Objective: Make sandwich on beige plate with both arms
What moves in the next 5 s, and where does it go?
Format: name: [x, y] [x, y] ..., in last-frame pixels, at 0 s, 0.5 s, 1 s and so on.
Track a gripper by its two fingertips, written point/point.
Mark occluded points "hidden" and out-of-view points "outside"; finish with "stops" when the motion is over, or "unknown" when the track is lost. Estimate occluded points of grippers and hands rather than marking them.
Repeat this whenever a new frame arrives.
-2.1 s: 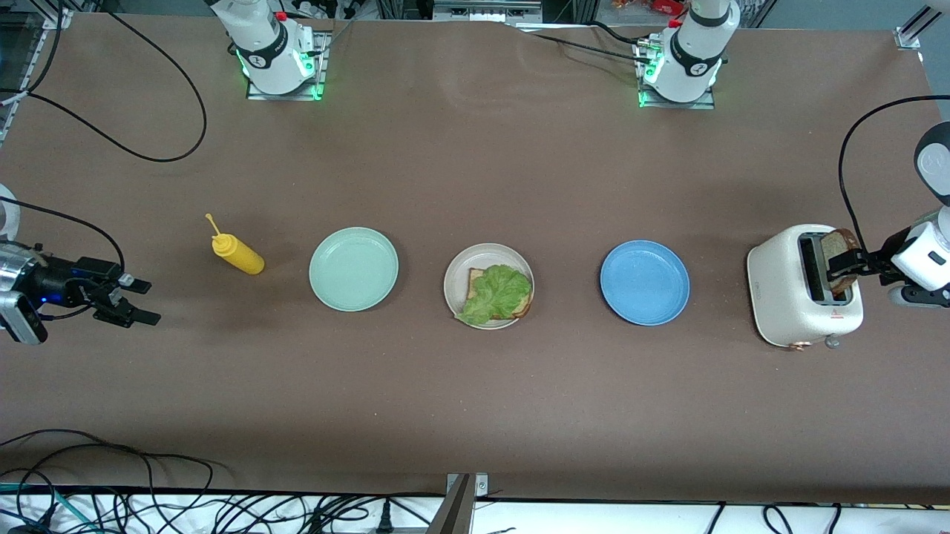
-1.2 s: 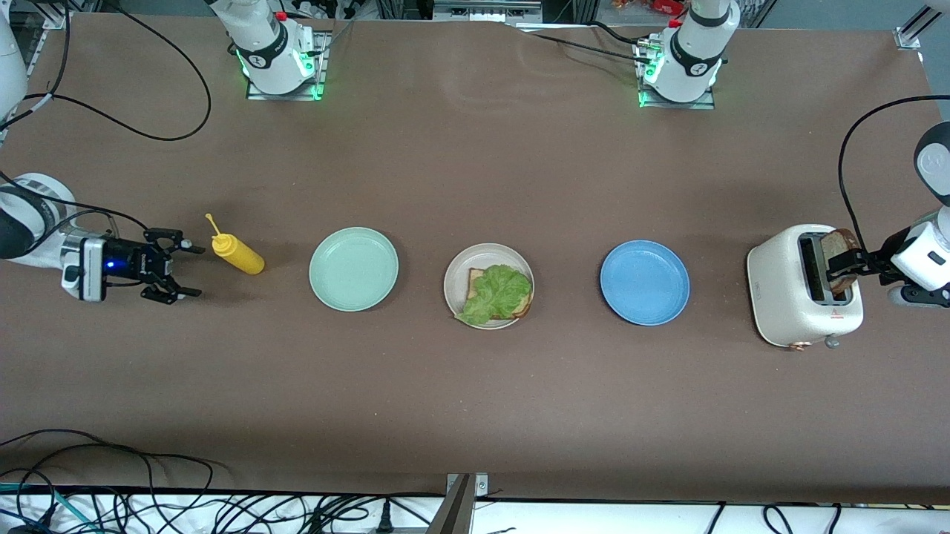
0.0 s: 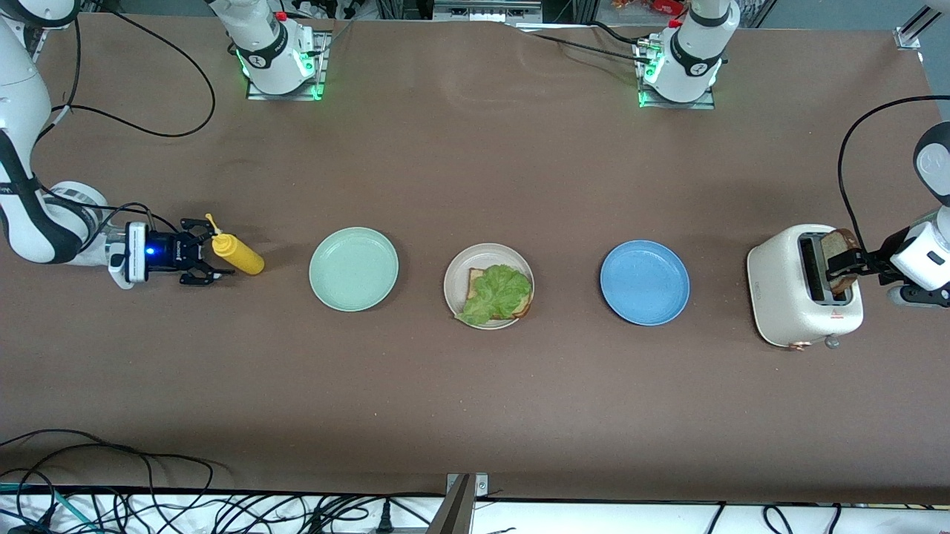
yellow mustard squeeze bottle: [237, 252] [252, 249] [255, 246] [254, 247] [249, 249] [249, 249] [249, 249] [249, 249] [249, 249] [257, 262] [269, 280]
robot's right gripper: [234, 270]/[234, 236] [244, 255]/[244, 252] [247, 253]/[247, 253] [247, 254]/[247, 253] [243, 256]/[243, 255] [240, 261]/[241, 252] [239, 267]/[240, 244] [239, 270]/[240, 239] [254, 272]/[254, 239] [267, 272]/[267, 255] [279, 285]/[279, 275]

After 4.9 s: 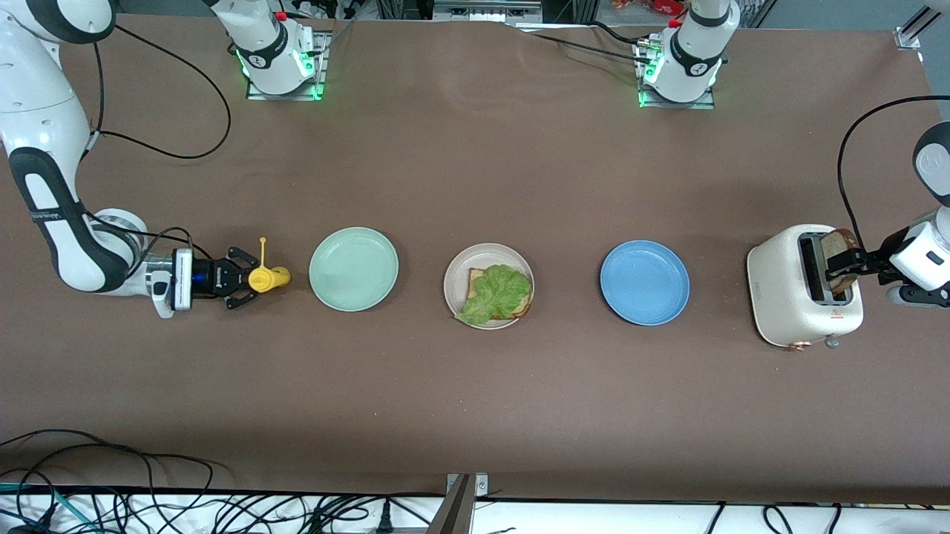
yellow mustard squeeze bottle: [269, 277] [270, 298] [301, 329] [349, 351] [376, 336] [403, 320] [419, 310] [412, 320] [347, 332] [290, 298] [234, 262]
robot's left gripper: [830, 276]/[879, 280] [829, 276]/[879, 280] [829, 276]/[878, 279] [829, 276]/[878, 279] [829, 276]/[878, 279] [828, 276]/[877, 279] [829, 276]/[878, 279] [829, 276]/[874, 279] [844, 274]/[854, 276] [851, 273]/[856, 274] [868, 270]/[873, 271]
robot's right gripper: [278, 283]/[279, 273] [277, 299]/[278, 293] [297, 330]/[299, 324] [327, 349]/[330, 344] [365, 349]/[367, 344] [395, 328]/[396, 323] [403, 315]/[404, 311] [394, 321]/[396, 316] [331, 329]/[334, 323] [250, 294]/[251, 288] [237, 266]/[237, 260]

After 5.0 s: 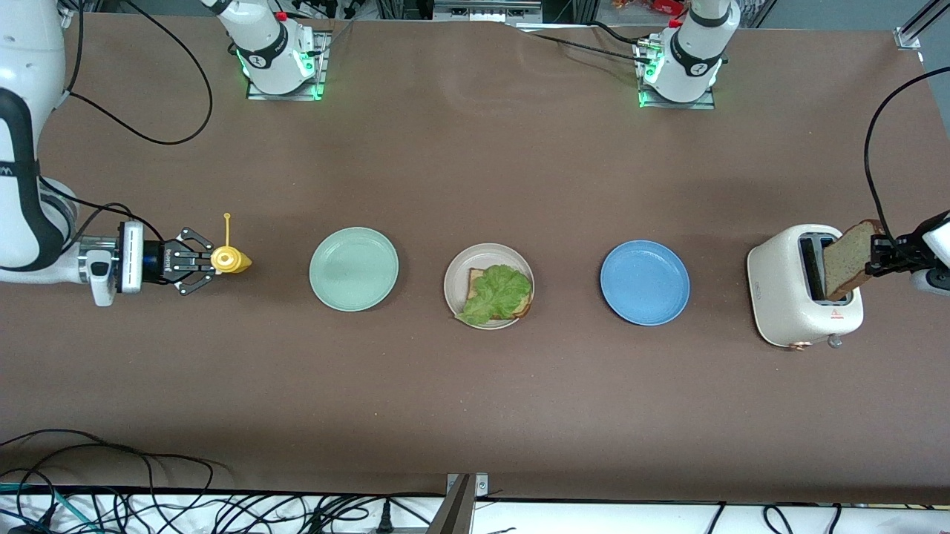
slice of toast: [849, 260] [802, 248] [654, 243] [554, 262] [521, 284] [509, 287] [498, 289] [489, 292] [490, 298] stops
robot's left gripper: [869, 269]/[874, 270] [815, 259]/[820, 260] [663, 261]/[666, 261] [567, 284]/[569, 284] [534, 303]/[535, 303] [512, 312]/[513, 313] [504, 308]/[505, 308] [502, 307]/[504, 308] [509, 317]/[518, 322] [534, 326]/[549, 333] [590, 334]/[620, 339]
robot's right gripper: [237, 265]/[238, 260] [251, 263]/[251, 258] [251, 268]/[252, 263] [254, 273]/[254, 258] [234, 276]/[237, 255] [188, 279]/[189, 256] [125, 271]/[127, 246] [84, 257]/[97, 236] [78, 261]/[111, 250] [68, 264]/[122, 265] [74, 273]/[126, 276]

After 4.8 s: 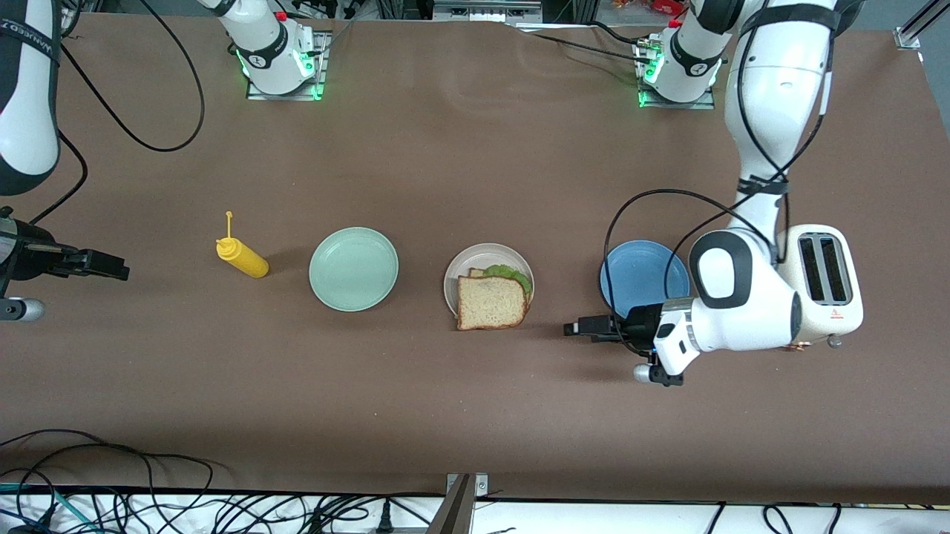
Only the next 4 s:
robot's left gripper: [566, 330]/[591, 336] [664, 333]/[703, 338] [733, 309]/[780, 315] [759, 260]/[811, 263] [766, 221]/[822, 224] [783, 193]/[841, 195] [769, 198]/[824, 200] [782, 202]/[838, 203] [780, 203]/[836, 203]
robot's right gripper: [69, 272]/[123, 275] [69, 267]/[123, 269] [24, 246]/[83, 249] [15, 237]/[73, 243] outside/[51, 238] outside/[50, 240] outside/[49, 234] outside/[37, 243] outside/[29, 252]

